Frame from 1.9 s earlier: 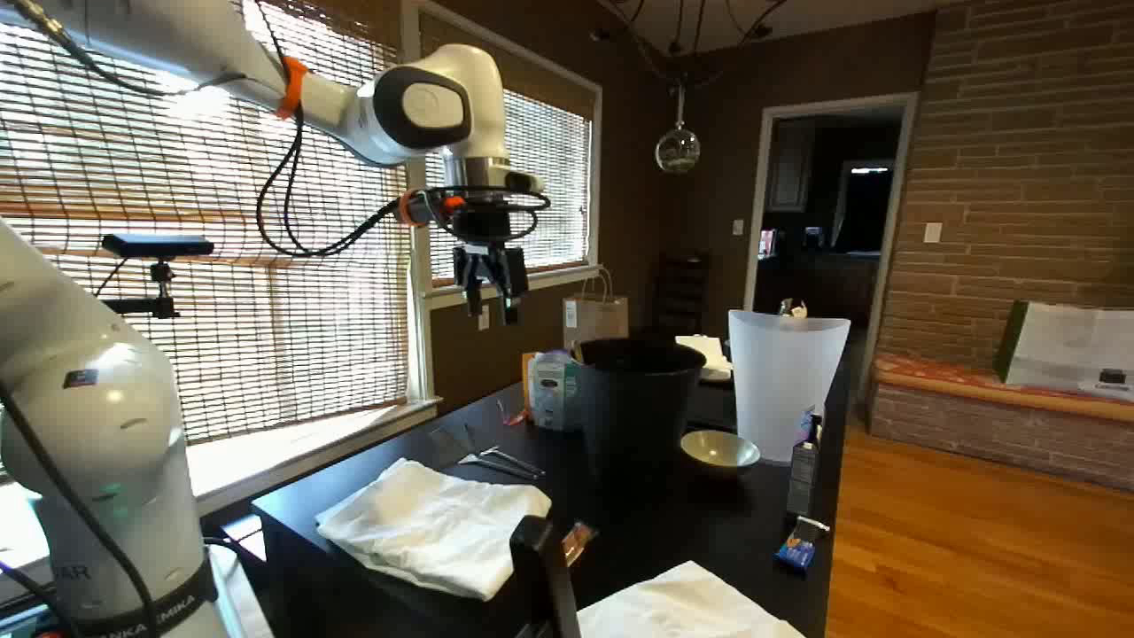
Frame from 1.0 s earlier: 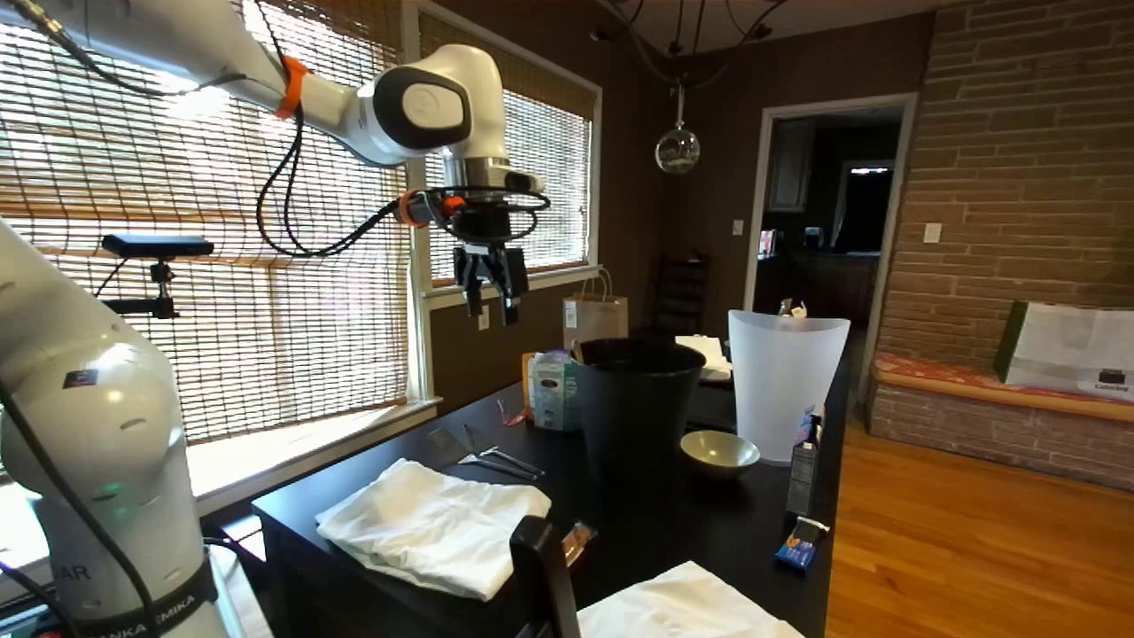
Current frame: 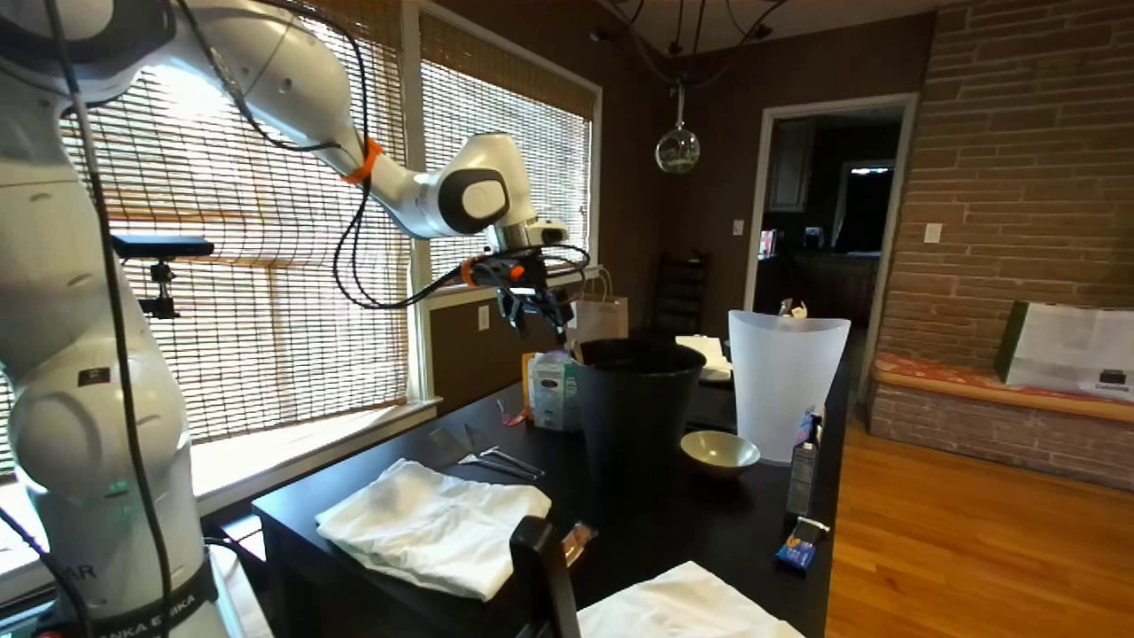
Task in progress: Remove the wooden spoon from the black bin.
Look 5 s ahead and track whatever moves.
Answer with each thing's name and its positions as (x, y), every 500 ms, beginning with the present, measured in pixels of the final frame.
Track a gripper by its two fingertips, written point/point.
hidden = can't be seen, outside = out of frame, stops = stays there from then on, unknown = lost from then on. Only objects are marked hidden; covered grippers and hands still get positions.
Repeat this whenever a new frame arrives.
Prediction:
gripper: (563, 343)/(528, 338) (566, 343)/(531, 338) (566, 337)/(527, 334) (579, 344)/(540, 344) (590, 342)/(556, 342) (589, 341)/(570, 341) (592, 346)/(567, 347) (598, 342)/(567, 342) (587, 347)/(576, 347) (584, 347)/(580, 347) (594, 327)/(590, 328)

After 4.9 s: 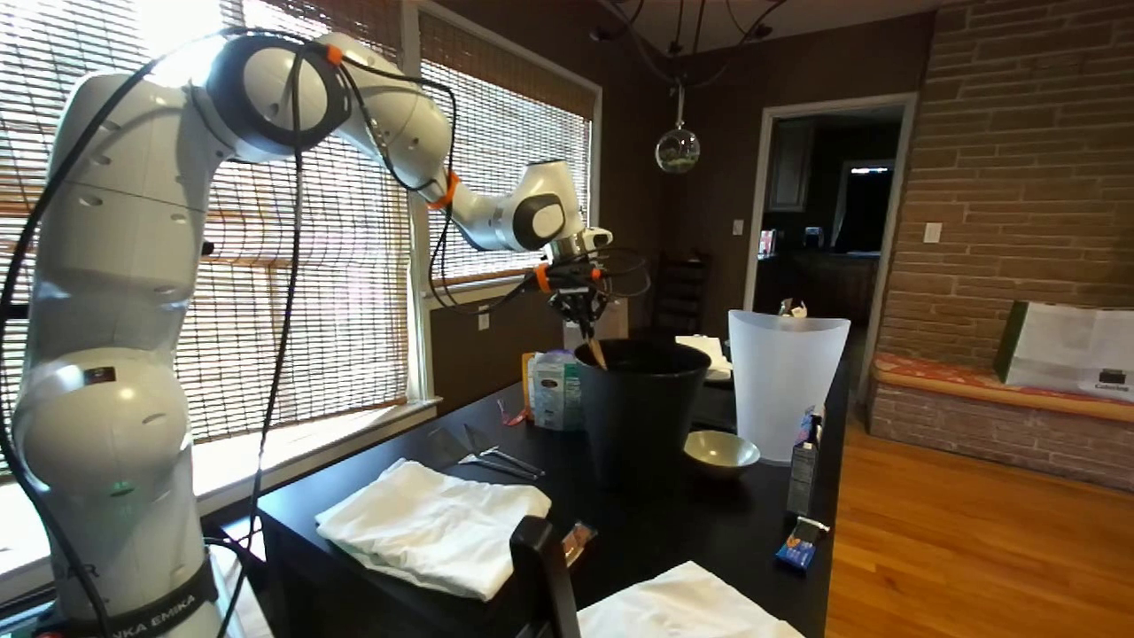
wooden spoon: (627, 401) (633, 362) (639, 323) (645, 289) (642, 316) (638, 343) (634, 373) (627, 404) (623, 430) (619, 451) (620, 469)
gripper: (592, 335)/(588, 336) (596, 301)/(593, 301) (610, 257)/(606, 258) (608, 232)/(604, 233) (631, 226)/(627, 228) (617, 262)/(612, 263) (593, 298)/(588, 299) (589, 327)/(584, 328) (587, 351)/(582, 352) (577, 382)/(572, 383) (577, 400)/(572, 401)

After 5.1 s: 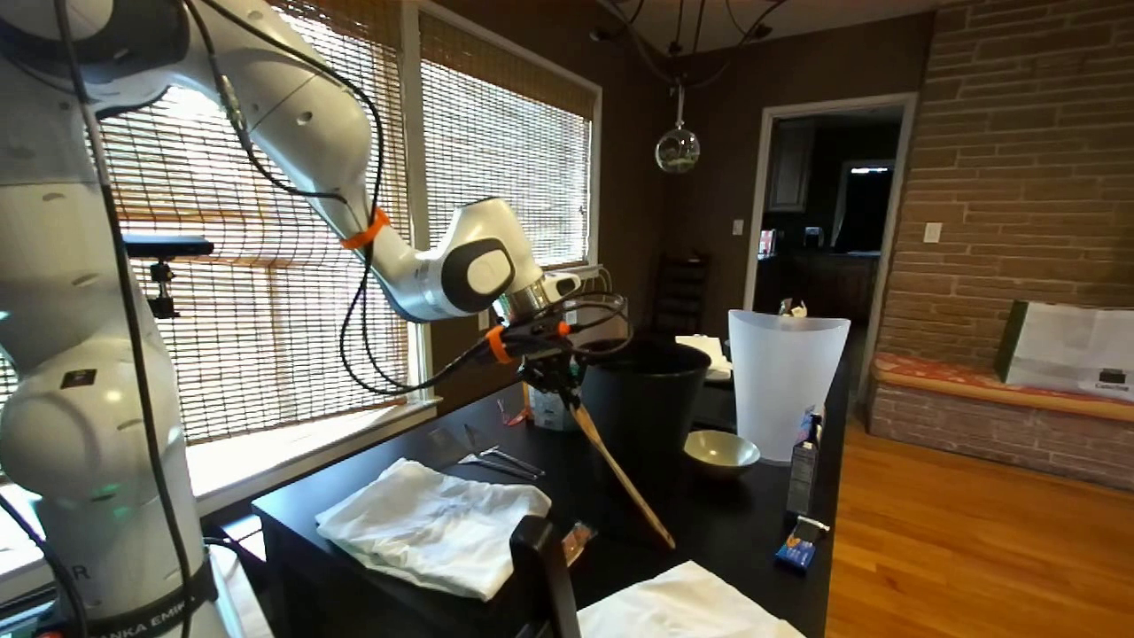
wooden spoon: (622, 473) (619, 480) (617, 487) (614, 494) (608, 500) (603, 504) (602, 505) (607, 509) (613, 514) stops
gripper: (578, 405)/(573, 406) (571, 414)/(566, 415) (564, 422)/(559, 423) (556, 438)/(551, 439) (543, 446)/(538, 447) (533, 457)/(529, 458) (535, 458)/(531, 459) (540, 466)/(537, 466) (544, 478)/(540, 479) (551, 483)/(548, 484) (557, 487)/(553, 488)

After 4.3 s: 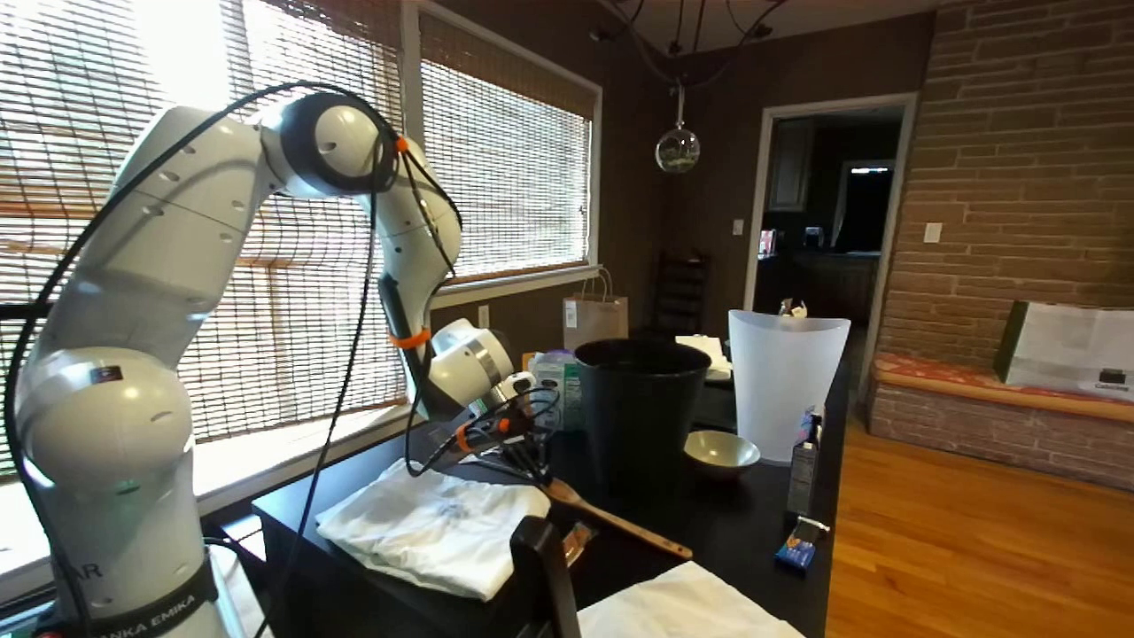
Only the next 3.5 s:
gripper: (548, 482)/(545, 483) (556, 486)/(553, 486) (558, 486)/(554, 487) (558, 492)/(542, 491) (555, 471)/(528, 464) (562, 433)/(534, 428) (570, 408)/(537, 410) (580, 385)/(545, 390)

